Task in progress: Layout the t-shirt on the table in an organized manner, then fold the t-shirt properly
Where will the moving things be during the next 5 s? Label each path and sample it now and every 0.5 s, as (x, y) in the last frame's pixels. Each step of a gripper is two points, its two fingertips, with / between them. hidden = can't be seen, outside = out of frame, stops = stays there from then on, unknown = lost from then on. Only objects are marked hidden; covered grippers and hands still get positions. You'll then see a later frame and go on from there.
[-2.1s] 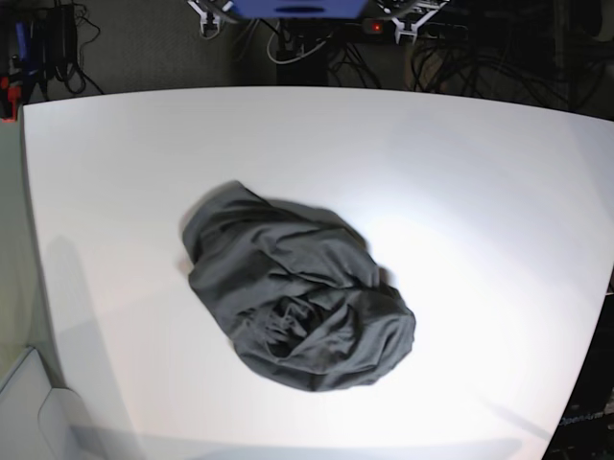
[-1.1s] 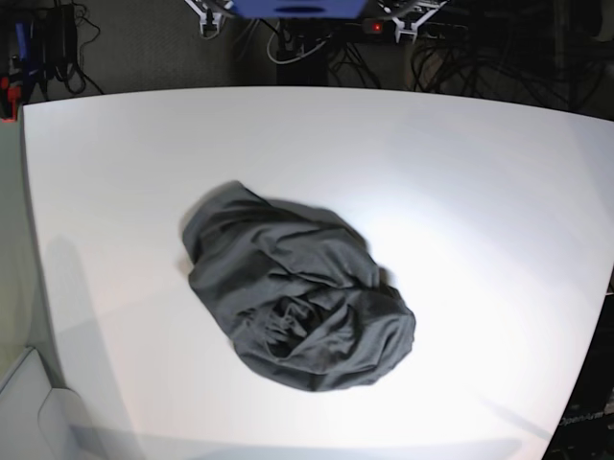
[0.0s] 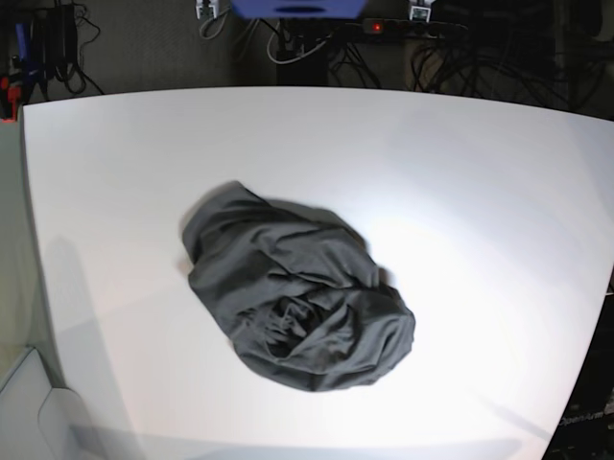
robot's left gripper: outside outside (415, 19)/(414, 19) (420, 42)/(419, 42) (421, 62)/(419, 62) (431, 127)/(406, 121) (440, 259)/(415, 255) (446, 332)/(421, 329) (438, 333)/(394, 329) (411, 323)/(368, 319) (405, 323)/(362, 319)
robot's right gripper: outside outside outside/(199, 0) (199, 24)/(197, 25) (190, 67)/(188, 68) (196, 111)/(178, 116) (196, 128)/(178, 133) stops

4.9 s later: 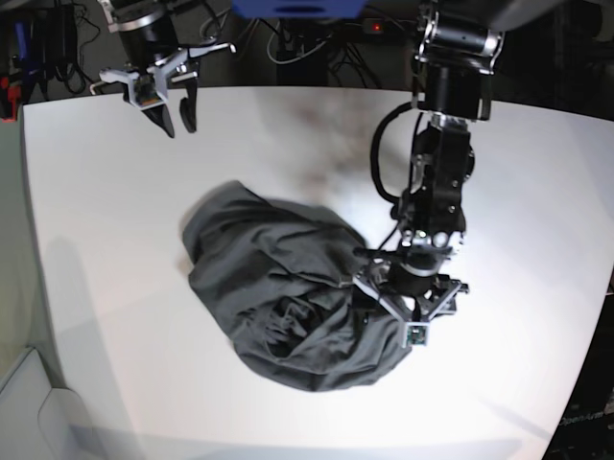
dark grey t-shirt: (296, 291) (296, 291) (296, 291) (296, 292) (301, 306) (298, 313) (297, 316) (301, 317) (303, 318) (302, 315) (301, 309)
robot's left gripper: (407, 323)/(364, 319) (398, 306)/(359, 302) (388, 326)/(360, 324) (376, 356)/(375, 356) (384, 436)/(382, 436) outside outside outside outside outside outside

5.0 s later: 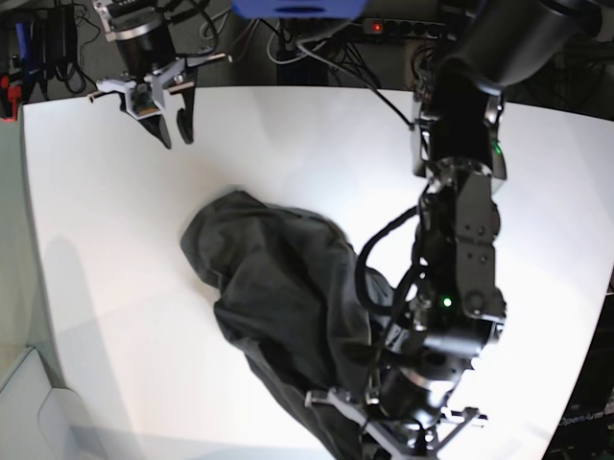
dark grey t-shirt: (301, 309) (297, 290) (301, 287) (326, 276) (344, 267) (391, 246) (424, 229) (425, 232) (432, 233) (410, 238) (400, 244)
robot's left gripper: outside (339, 359)/(338, 358) (385, 249)/(384, 248) (514, 272)/(513, 271) (514, 246)/(513, 246) (594, 261)/(593, 261) (564, 276)/(563, 276) (555, 323)/(553, 324) (579, 320)/(578, 320) (582, 278)/(581, 278) (593, 202)/(592, 202)
robot's right gripper: (195, 138)/(177, 142) (176, 134)/(158, 139) (160, 138)/(142, 142) (161, 148)/(143, 152) (160, 156)/(142, 159) (159, 168)/(141, 171) (270, 124)/(254, 134) (340, 115)/(328, 129) (352, 142)/(351, 143) (285, 190)/(283, 190) (206, 237)/(204, 238)

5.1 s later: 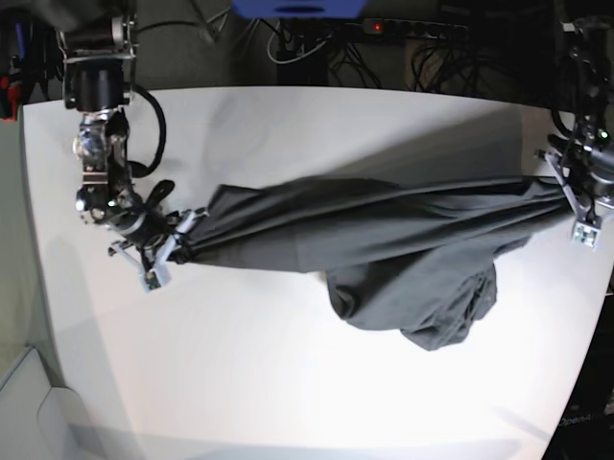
dark grey t-shirt: (399, 245) (436, 208) (432, 199) (434, 199) (437, 199) (437, 199) (437, 199) (438, 199) (439, 198) (408, 198) (348, 200)
robot's left gripper: (586, 194)/(585, 194) (576, 160)/(575, 160) (559, 169)/(558, 169) (612, 190)/(612, 190) outside outside/(603, 200) (598, 173)/(557, 166) (574, 183)/(534, 182) (561, 184)/(520, 184) (488, 220)/(448, 216) (365, 217)/(325, 201)
robot's right gripper: (190, 246)/(188, 246) (114, 247)/(112, 247) (176, 247)/(175, 248) (287, 243)/(283, 246) (289, 227)/(276, 240) (285, 229)/(272, 243) (303, 277)/(291, 292) (368, 305)/(355, 323) (388, 288)/(371, 306) (327, 302)/(310, 322) (307, 301)/(290, 323)

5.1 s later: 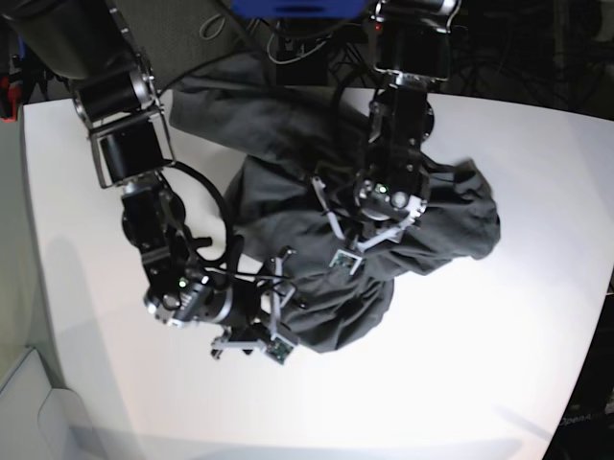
dark grey t-shirt: (336, 200) (342, 204) (340, 202) (340, 202) (342, 202) (344, 203) (347, 204) (343, 223) (300, 241) (243, 258) (239, 260)
robot's left gripper: (364, 217)/(324, 200) (404, 222)/(361, 205) (497, 209)/(454, 203) (479, 203)/(439, 198) (483, 205)/(443, 199) (493, 199)/(454, 195) (496, 199)/(457, 195) (514, 196)/(475, 191) (547, 184)/(509, 180) (552, 179)/(514, 176) (566, 176)/(527, 169)
robot's right gripper: (307, 301)/(290, 323) (319, 309)/(302, 328) (316, 335)/(299, 351) (319, 333)/(302, 348) (323, 323)/(305, 337) (311, 326)/(291, 337) (314, 318)/(312, 318) (220, 376)/(218, 376) (146, 438)/(145, 438) (171, 420)/(163, 421) (152, 421)/(122, 419)

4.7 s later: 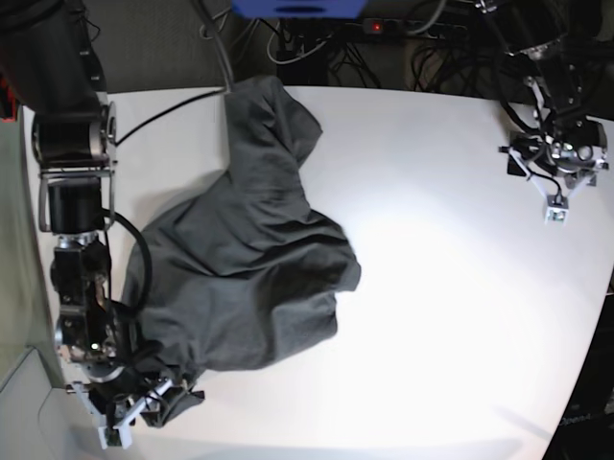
dark grey t-shirt: (240, 260) (238, 261) (238, 261) (238, 261) (238, 261) (277, 259) (327, 258) (347, 257) stops
robot's left gripper: (558, 173)/(520, 166) (561, 189)/(521, 183) (410, 276)/(367, 259) (322, 294)/(309, 290) (311, 274)/(311, 274) (418, 281)/(418, 281) (466, 275)/(465, 275) (489, 276)/(489, 276) (487, 256)/(487, 256) (496, 310)/(495, 310) (358, 293)/(358, 293)
robot's right gripper: (159, 418)/(141, 418) (107, 440)/(78, 431) (114, 376)/(83, 372) (112, 361)/(81, 358) (112, 361)/(81, 358) (116, 353)/(85, 350) (203, 265)/(169, 276) (264, 235)/(232, 251) (263, 249)/(234, 261) (263, 269)/(234, 281) (223, 280)/(193, 293)

